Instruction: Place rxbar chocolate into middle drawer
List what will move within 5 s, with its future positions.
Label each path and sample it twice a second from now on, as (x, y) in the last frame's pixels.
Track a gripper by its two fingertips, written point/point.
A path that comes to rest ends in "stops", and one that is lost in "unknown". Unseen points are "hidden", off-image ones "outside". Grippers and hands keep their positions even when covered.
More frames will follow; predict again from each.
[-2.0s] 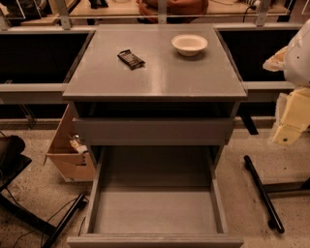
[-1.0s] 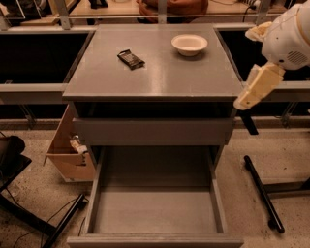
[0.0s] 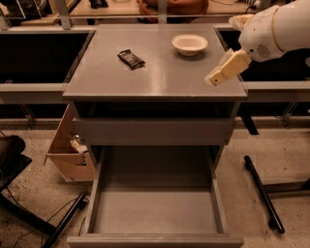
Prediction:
robot gripper with yellow fingers: (207, 81)/(230, 20) (196, 72)/(223, 19) (175, 59)/(209, 17) (157, 54)/(187, 23) (142, 53)/(170, 28) (129, 52)/(156, 29) (120, 57)/(146, 35) (119, 61)/(143, 43) (123, 61)/(136, 50) (125, 60)/(132, 55) (121, 62)/(135, 51)

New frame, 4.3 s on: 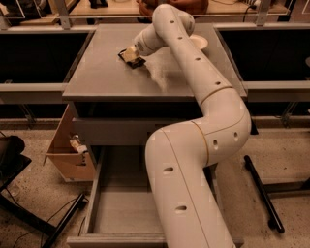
dark chocolate rxbar: (132, 58) (132, 58) (132, 59) (131, 59) (131, 59) (131, 59) (131, 59) (133, 58) (151, 45) (177, 24) (220, 3)
robot gripper with yellow fingers: (126, 60)/(131, 56) (122, 61)/(134, 52) (118, 62)/(137, 49) (116, 64)/(138, 47) (116, 64)/(138, 49) (119, 63)/(135, 51) (121, 62)/(131, 54) (125, 60)/(130, 56) (142, 47)/(147, 42) (167, 26)/(172, 21) (207, 5)/(212, 0)

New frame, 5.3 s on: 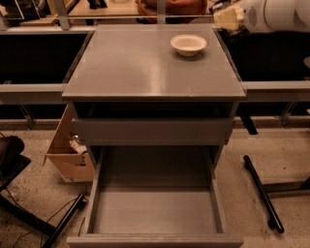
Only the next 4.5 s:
dark chocolate rxbar: (230, 19) (218, 86) (209, 115) (199, 135) (184, 165) (168, 180) (158, 179) (153, 179) stops
robot gripper with yellow fingers: (216, 21)/(220, 15) (204, 88)/(208, 82) (196, 117)/(199, 111) (187, 137)/(191, 132) (173, 166)/(176, 161) (159, 180)/(162, 175) (149, 178)/(152, 174) (145, 179)/(147, 175) stops

